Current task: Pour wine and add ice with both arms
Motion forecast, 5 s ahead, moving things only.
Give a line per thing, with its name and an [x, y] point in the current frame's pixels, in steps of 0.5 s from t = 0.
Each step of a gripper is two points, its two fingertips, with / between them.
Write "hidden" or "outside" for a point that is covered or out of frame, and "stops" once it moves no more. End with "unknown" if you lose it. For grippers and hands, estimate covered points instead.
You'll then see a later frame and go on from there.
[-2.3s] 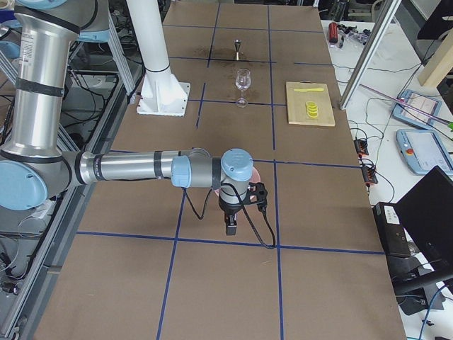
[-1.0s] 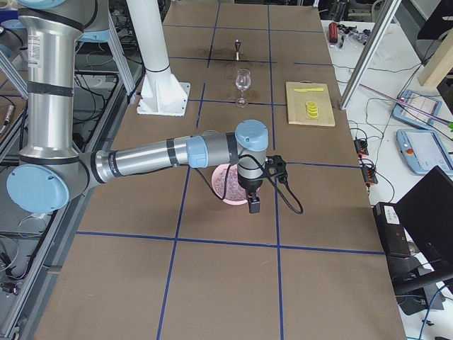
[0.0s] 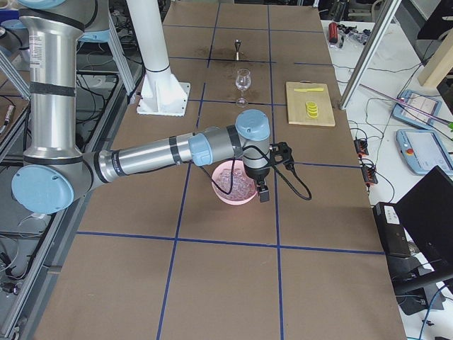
robot's left gripper: outside [270, 2]/[263, 7] [259, 12]/[252, 17] [249, 26]/[244, 31] [241, 34]/[236, 40] [238, 41]/[234, 48] [238, 44]/[234, 51] [238, 47]/[235, 54] [238, 49]/[235, 55] stops

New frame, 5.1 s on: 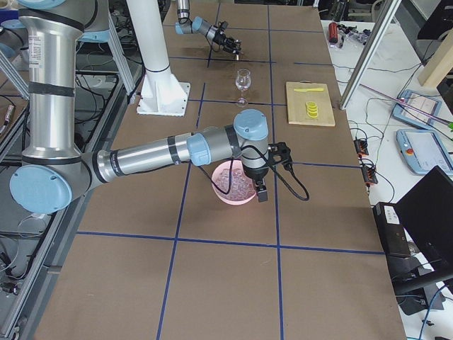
robot's left gripper: [238, 51]/[236, 55] [238, 52]/[236, 56] [238, 53]/[236, 55] [238, 52]/[237, 54] [238, 48]/[237, 50] [237, 46]/[235, 47] [235, 47]/[232, 49] [241, 48]/[238, 49] [248, 55]/[244, 56] [247, 62]/[244, 63] [242, 67]/[239, 68]

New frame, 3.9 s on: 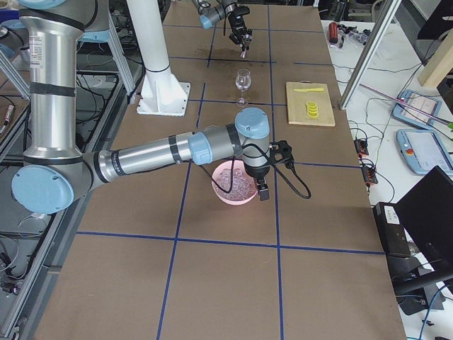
steel jigger: [245, 47] [244, 51] [242, 54] [241, 58] [239, 59] stops
robot's left gripper: [246, 53]/[243, 54] [248, 60]/[245, 61] [243, 66]/[240, 67] [241, 66]/[237, 67] [237, 68]/[234, 69] [236, 68]/[232, 70] [236, 67]/[233, 69] stops

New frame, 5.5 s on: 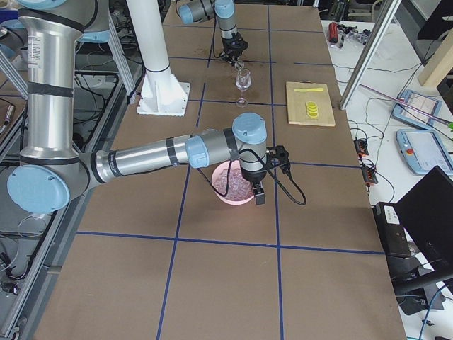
steel jigger: [237, 61] [237, 60] [237, 60] [237, 60] [238, 57] [241, 51] [243, 46] [248, 39] [252, 33] [253, 30] [254, 27]
robot's left gripper: [234, 65]/[231, 67] [233, 63]/[230, 65] [234, 63]/[231, 64] [234, 61]/[231, 63] [234, 60]/[231, 62] [234, 59]/[231, 61] [240, 49]/[237, 51] [250, 40]/[247, 43] [252, 38]/[250, 40] [254, 30]/[252, 32] [254, 31]/[253, 33]

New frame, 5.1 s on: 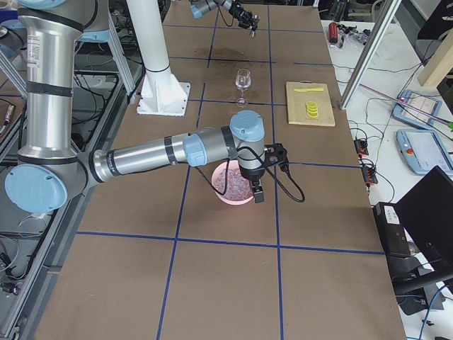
steel jigger: [254, 26] [251, 33] [248, 40] [244, 47] [243, 49] stops
robot's left gripper: [253, 32]/[252, 34] [247, 43]/[246, 44] [245, 48]/[244, 49] [244, 51]/[243, 52] [242, 53]/[242, 54] [242, 53]/[241, 55] [242, 52]/[241, 55] [242, 50]/[241, 55] [244, 42]/[242, 48] [245, 36]/[243, 42] [250, 28]/[245, 36]

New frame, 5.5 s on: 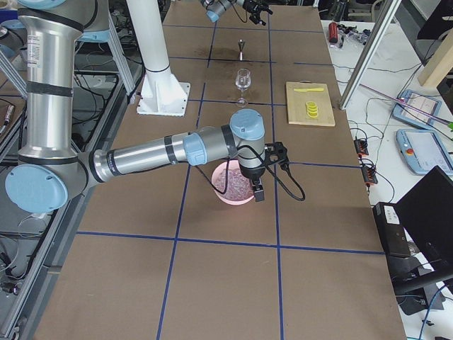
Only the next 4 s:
robot's left gripper: [268, 17]/[262, 28] outside/[271, 10] outside outside outside stops
robot's right gripper: [252, 177]/[258, 199] [252, 177]/[258, 199] [251, 178]/[258, 199] [251, 178]/[258, 200] [251, 176]/[257, 198] [252, 169]/[258, 191] [251, 152]/[254, 172] [243, 152]/[245, 172] [238, 169]/[239, 185]

